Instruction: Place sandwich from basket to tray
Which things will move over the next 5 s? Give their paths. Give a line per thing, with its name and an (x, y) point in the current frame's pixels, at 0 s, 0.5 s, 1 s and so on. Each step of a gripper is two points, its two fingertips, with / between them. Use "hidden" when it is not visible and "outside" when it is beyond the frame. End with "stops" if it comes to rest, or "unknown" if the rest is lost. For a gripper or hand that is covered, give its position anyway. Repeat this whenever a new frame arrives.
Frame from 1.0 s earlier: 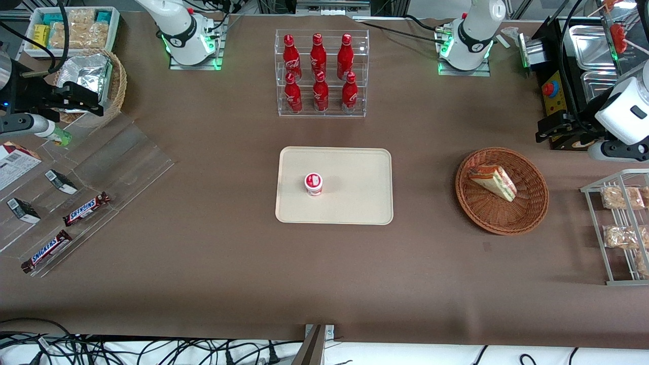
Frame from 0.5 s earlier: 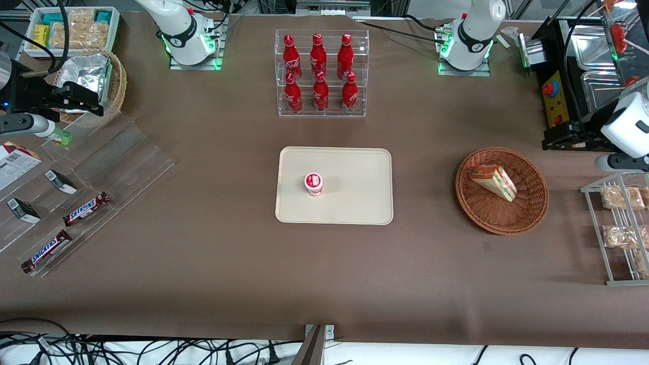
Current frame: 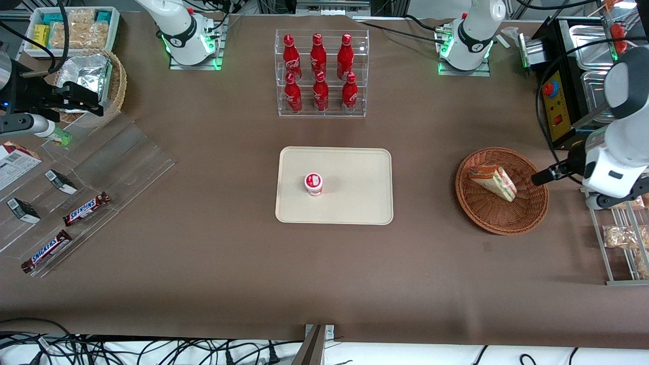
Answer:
wrapped triangular sandwich: (494, 181) (494, 181) (494, 181) (494, 181) (494, 181) (494, 181) (493, 179) (492, 177) (484, 176) (428, 177) (373, 178)
gripper: (534, 181)/(567, 168) (518, 194)/(542, 174) (501, 196)/(519, 177) (494, 192)/(510, 174) (491, 189)/(506, 171) (494, 185)/(500, 177) (500, 182)/(504, 178) (526, 176)/(530, 173) (480, 172)/(486, 171) (403, 167)/(408, 167) (370, 171)/(375, 172)

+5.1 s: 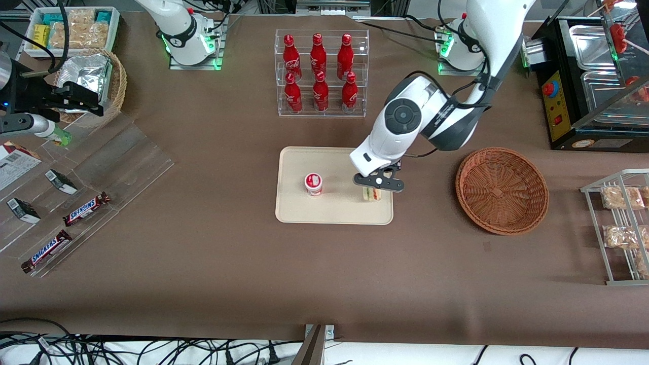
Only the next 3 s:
gripper: (368, 171)/(373, 172) (361, 178)/(366, 179) (357, 181)/(372, 183) (390, 196)/(423, 191) (439, 191)/(474, 180) (463, 194)/(496, 180) (521, 173)/(559, 165)

